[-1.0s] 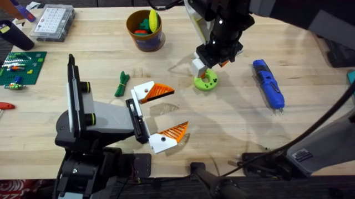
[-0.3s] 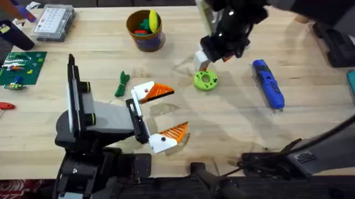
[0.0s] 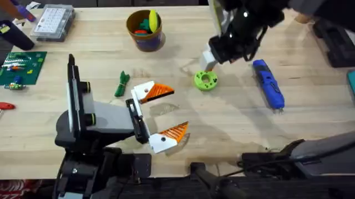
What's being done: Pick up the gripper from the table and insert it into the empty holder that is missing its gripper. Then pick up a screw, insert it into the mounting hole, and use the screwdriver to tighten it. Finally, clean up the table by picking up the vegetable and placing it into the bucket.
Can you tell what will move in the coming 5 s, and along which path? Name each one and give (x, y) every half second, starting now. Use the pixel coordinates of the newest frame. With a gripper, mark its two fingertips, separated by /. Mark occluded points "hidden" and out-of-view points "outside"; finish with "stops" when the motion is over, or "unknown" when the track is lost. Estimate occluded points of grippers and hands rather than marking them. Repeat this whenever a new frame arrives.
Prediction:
robot's right gripper: (210, 68)/(229, 61) (211, 81)/(229, 76) (210, 79)/(228, 77) (206, 79)/(223, 78) (206, 82)/(223, 81) (207, 81)/(221, 80) (209, 81)/(219, 80) (211, 80)/(216, 80) (214, 80)/(214, 80) (213, 80)/(213, 80) (216, 77)/(216, 77)

